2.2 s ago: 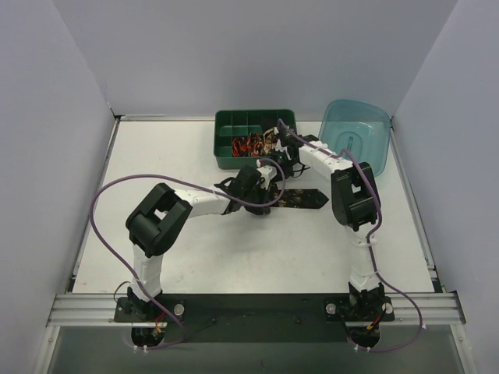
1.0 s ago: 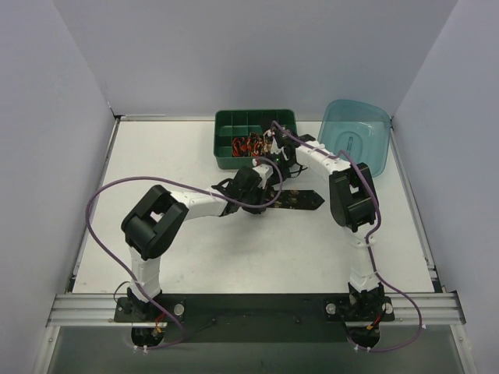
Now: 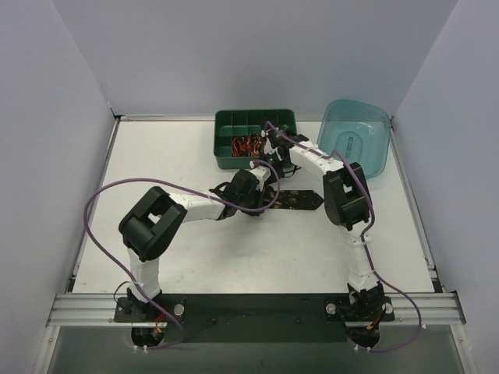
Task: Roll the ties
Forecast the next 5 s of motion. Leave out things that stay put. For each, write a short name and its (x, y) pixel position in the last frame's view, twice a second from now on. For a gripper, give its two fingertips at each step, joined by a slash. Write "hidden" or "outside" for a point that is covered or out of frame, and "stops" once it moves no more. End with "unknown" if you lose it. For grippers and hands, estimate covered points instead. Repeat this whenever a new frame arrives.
dark patterned tie: (286, 199) (286, 199) (286, 199) (286, 199) (286, 199) (286, 199) (283, 198) (276, 198) (266, 202) (265, 205) (269, 207)
left gripper: (258, 213)/(260, 192) (258, 213)/(261, 193) (254, 213)/(260, 195) (233, 203)/(248, 195) (245, 198)/(255, 189) (251, 196)/(260, 188) (250, 197)/(258, 188) (246, 195)/(254, 189) (239, 196)/(249, 194) (243, 200)/(252, 200) (251, 203)/(259, 204)
right gripper: (264, 186)/(270, 186) (265, 185)/(270, 185) (269, 174)/(274, 174) (274, 184)/(279, 184) (272, 190)/(278, 190) (273, 192)/(278, 192) (273, 194)/(279, 194) (269, 195)/(275, 195) (260, 196)/(266, 196) (269, 195)/(273, 196) (280, 202)/(286, 203)

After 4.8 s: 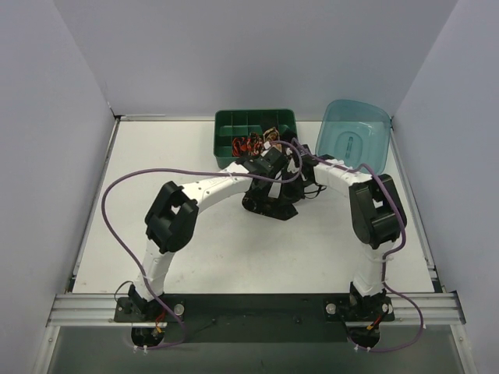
dark patterned tie: (269, 207) (270, 207) (273, 207) (283, 210) (285, 211) (286, 211) (282, 209) (280, 208) (279, 207) (275, 207) (273, 208)
left gripper: (249, 203)/(258, 203) (253, 203)/(261, 204) (258, 203)/(266, 204) (262, 205)/(271, 205) (261, 206)/(271, 206) (260, 206)/(270, 204) (251, 200)/(257, 195) (248, 196)/(255, 190) (249, 198)/(258, 191) (246, 200)/(256, 193) (242, 201)/(252, 193)
right gripper: (279, 202)/(285, 203) (282, 201)/(288, 203) (286, 201)/(292, 203) (294, 200)/(299, 202) (298, 191)/(303, 194) (300, 202)/(306, 204) (284, 202)/(290, 204) (275, 199)/(281, 201) (272, 198)/(278, 199) (265, 199)/(272, 200) (262, 200)/(268, 201)

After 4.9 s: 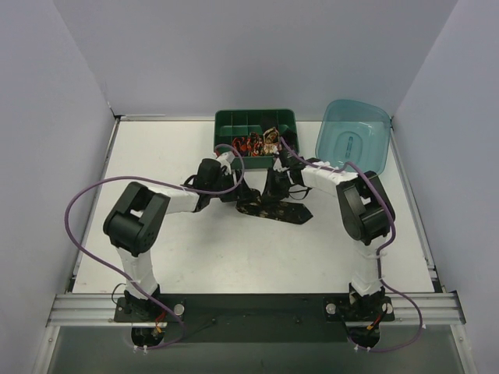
left gripper: (242, 202)/(253, 193) (235, 196)/(245, 189) (241, 210)/(248, 197) (247, 222)/(251, 202) (247, 220)/(251, 201) (247, 219)/(250, 200) (238, 225)/(243, 206) (229, 210)/(240, 201) (228, 201)/(241, 195) (236, 203)/(246, 195) (241, 203)/(247, 194)
right gripper: (262, 200)/(268, 202) (260, 196)/(265, 197) (256, 188)/(261, 189) (253, 183)/(258, 184) (254, 191)/(260, 191) (255, 194)/(261, 194) (256, 193)/(261, 194) (258, 194)/(263, 196) (257, 196)/(263, 198) (258, 200)/(264, 201) (260, 202)/(266, 203)

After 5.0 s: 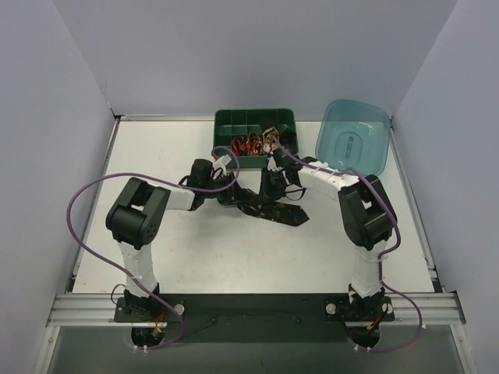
dark patterned tie: (270, 209) (264, 203) (253, 205) (256, 205) (260, 207) stops
left gripper: (241, 203)/(247, 195) (236, 193)/(246, 186) (231, 198)/(240, 198) (242, 201)/(250, 197) (250, 204)/(258, 196) (253, 205)/(260, 195) (251, 205)/(260, 197) (247, 206)/(258, 206) (235, 203)/(242, 200) (235, 200)/(242, 195) (242, 206)/(250, 197)
right gripper: (260, 202)/(266, 203) (257, 199)/(263, 200) (263, 195)/(268, 196) (278, 199)/(283, 201) (288, 202)/(292, 204) (291, 204)/(296, 205) (294, 196)/(298, 198) (287, 182)/(293, 186) (269, 191)/(274, 194) (262, 198)/(267, 199) (266, 206)/(272, 208)

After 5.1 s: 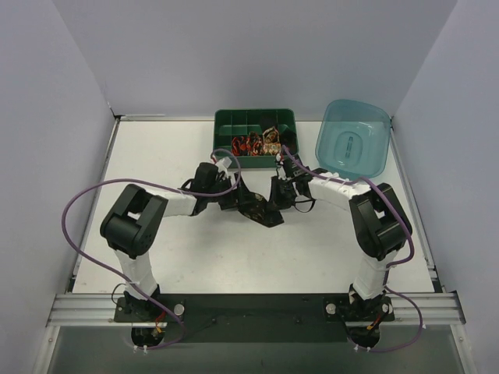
dark patterned tie: (260, 210) (263, 210) (251, 201) (253, 203) (255, 205) (255, 205) (254, 205) (254, 207) (254, 211) (253, 214) (253, 215)
left gripper: (243, 209)/(253, 198) (246, 209)/(254, 199) (239, 197)/(249, 191) (241, 201)/(249, 193) (244, 206)/(249, 195) (246, 207)/(252, 196) (248, 208)/(254, 197) (249, 211)/(255, 200) (250, 216)/(256, 205) stops
right gripper: (267, 209)/(273, 210) (268, 211)/(274, 213) (258, 200)/(264, 201) (268, 200)/(273, 202) (277, 201)/(283, 203) (283, 203)/(288, 205) (289, 205)/(294, 207) (290, 203)/(294, 206) (287, 198)/(291, 201) (285, 193)/(289, 196) (287, 189)/(291, 193)

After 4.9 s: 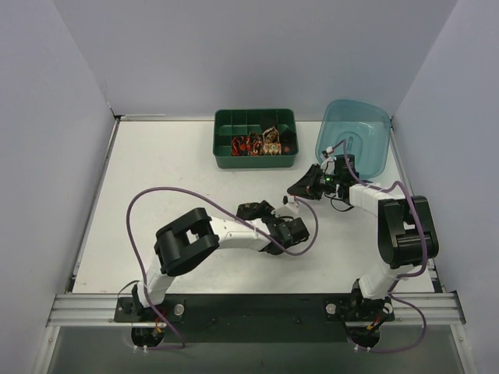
dark patterned tie: (253, 214) (253, 218) (252, 220) (252, 221) (253, 220) (253, 219) (254, 215) (256, 205) (257, 199) (257, 196) (259, 193)
left gripper: (249, 220)/(257, 208) (244, 215)/(258, 193) (232, 209)/(240, 198) (230, 220)/(239, 212) (239, 224)/(248, 213) (246, 224)/(251, 212) (248, 221)/(251, 209) (249, 212)/(251, 199) (251, 206)/(252, 193) (252, 203)/(253, 190) (253, 201)/(254, 187)
right gripper: (287, 190)/(291, 193) (287, 188)/(291, 191) (265, 198)/(269, 201) (261, 211)/(266, 213) (264, 219)/(269, 221) (263, 217)/(268, 219) (263, 206)/(274, 208) (264, 193)/(280, 196) (262, 194)/(273, 198) (262, 193)/(272, 199) (262, 190)/(271, 197)

